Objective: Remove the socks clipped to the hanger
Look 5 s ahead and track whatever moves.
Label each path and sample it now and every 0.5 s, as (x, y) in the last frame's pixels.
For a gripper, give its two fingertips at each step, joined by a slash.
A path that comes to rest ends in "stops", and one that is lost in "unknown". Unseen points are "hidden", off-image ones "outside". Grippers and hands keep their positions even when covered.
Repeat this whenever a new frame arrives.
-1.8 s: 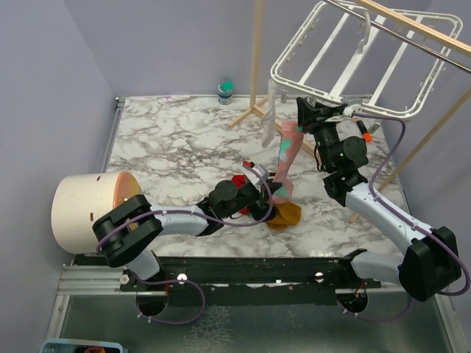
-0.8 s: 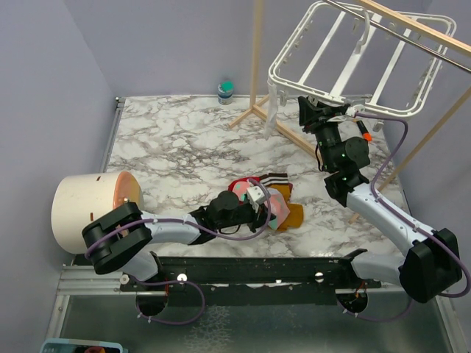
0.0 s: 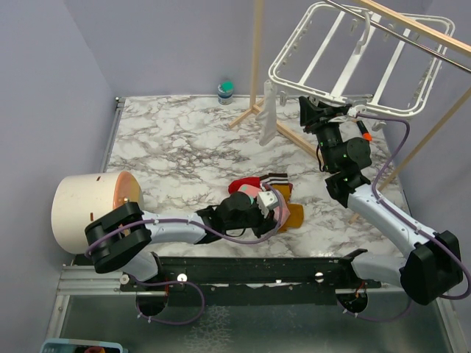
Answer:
white sock: (268, 115) (268, 114) (269, 111) (270, 110) (271, 108) (267, 111) (270, 108) (271, 108) (271, 108) (270, 108) (264, 104)
robot's left gripper: (280, 223)/(281, 225) (271, 211)/(283, 233) (258, 190)/(276, 211) (238, 173)/(261, 194) (227, 162)/(249, 176) (227, 157)/(249, 170) (231, 142)/(253, 153) (251, 116)/(272, 128) (259, 116)/(279, 125) (269, 124)/(269, 124) (263, 127)/(263, 127)
robot's right gripper: (302, 96)/(309, 95) (302, 97)/(308, 96) (303, 97)/(309, 96) (303, 96)/(310, 96) (302, 97)/(308, 96) (302, 97)/(308, 96) (301, 98)/(307, 97) (300, 98)/(307, 98) (301, 98)/(307, 97) (301, 98)/(307, 97) (290, 105)/(312, 101)

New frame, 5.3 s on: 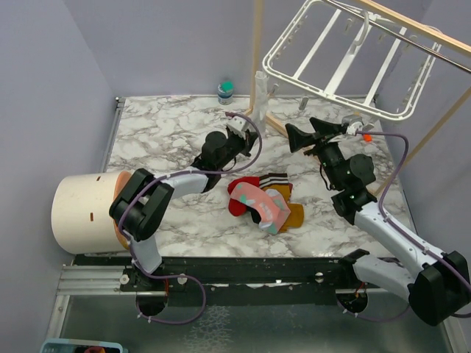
white sock: (260, 102) (263, 117) (266, 126) (271, 135) (275, 144) (279, 152) stops
robot's left gripper: (259, 133)/(259, 133) (260, 150)/(260, 150) (261, 158)/(261, 158) (263, 167)/(263, 167) (267, 172)/(267, 172) (274, 182)/(274, 182) (277, 187)/(277, 187) stops
robot's right gripper: (288, 123)/(310, 117) (282, 142)/(304, 132) (281, 145)/(303, 134) (280, 146)/(302, 134) (280, 147)/(301, 135) (279, 148)/(299, 135) (278, 138)/(299, 122) (281, 126)/(299, 113) (286, 116)/(299, 109) (282, 109)/(294, 102) (279, 105)/(288, 100)

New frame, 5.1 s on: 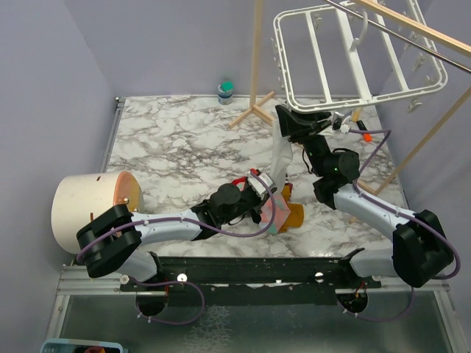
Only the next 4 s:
white sock: (280, 154) (278, 167) (274, 192) (275, 197) (281, 195) stops
white clip hanger: (358, 54) (357, 54) (358, 55) (354, 54) (343, 55) (350, 58) (350, 61) (352, 61) (354, 61)
robot's left gripper: (277, 188)/(277, 188) (275, 191)/(275, 191) (272, 194)/(272, 194) (253, 193)/(270, 212) (237, 175)/(258, 192) (216, 158)/(238, 169) (183, 150)/(206, 153) (177, 154)/(202, 156) unknown
robot's right gripper: (279, 104)/(287, 100) (279, 102)/(285, 99) (284, 101)/(289, 98) (273, 107)/(285, 101) (260, 117)/(277, 107) (258, 150)/(276, 141) (280, 155)/(303, 153) (293, 154)/(318, 156) unknown

